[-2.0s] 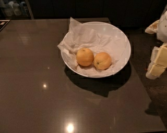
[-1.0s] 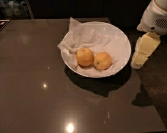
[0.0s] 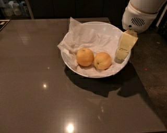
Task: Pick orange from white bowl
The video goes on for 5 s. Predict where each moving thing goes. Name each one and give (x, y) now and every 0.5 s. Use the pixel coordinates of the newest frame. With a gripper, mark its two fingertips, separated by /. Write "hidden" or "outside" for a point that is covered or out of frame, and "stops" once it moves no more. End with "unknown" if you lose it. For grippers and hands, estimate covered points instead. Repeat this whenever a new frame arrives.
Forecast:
orange: (103, 61) (103, 61) (103, 61) (103, 61) (103, 61) (103, 61) (103, 61) (103, 61) (104, 61) (105, 60) (108, 57)
orange: (85, 57) (85, 57) (85, 57) (85, 57) (85, 57) (85, 57) (85, 57) (85, 57) (86, 57) (86, 57) (88, 57)
gripper with yellow fingers: (118, 62)/(118, 56) (110, 61)/(111, 56) (105, 61)/(106, 56) (103, 61)/(105, 56) (103, 61)/(104, 56) (102, 62)/(104, 56) (101, 63)/(103, 57) (101, 65)/(103, 58) (101, 66)/(103, 59) (102, 66)/(104, 58) (106, 64)/(107, 56)

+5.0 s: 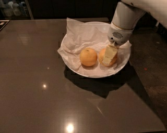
orange: (108, 57) (110, 53) (110, 51) (110, 50) (112, 48) (112, 48) (112, 48) (109, 53) (101, 64) stops
gripper with yellow fingers: (106, 64)/(107, 56) (109, 61)/(110, 53) (109, 60)/(110, 52) (110, 59)/(111, 51) (112, 57)/(113, 49) (112, 57)/(113, 49) (112, 57)/(113, 49) (112, 58)/(113, 51) (112, 61)/(113, 55) (110, 61)/(111, 55) (103, 61)/(104, 56)

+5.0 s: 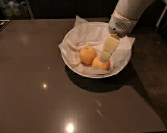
orange: (101, 64) (101, 64) (101, 64) (101, 64) (100, 65) (100, 65) (100, 65) (101, 64) (104, 61) (108, 57) (111, 52)
gripper with yellow fingers: (103, 61)/(104, 56) (100, 64)/(101, 57) (97, 66)/(98, 59) (95, 68)/(97, 61) (95, 69)/(97, 62) (96, 70)/(98, 63) (96, 72)/(98, 64) (98, 72)/(100, 64) (101, 68)/(103, 61) (105, 65)/(106, 57) (109, 60)/(109, 52)

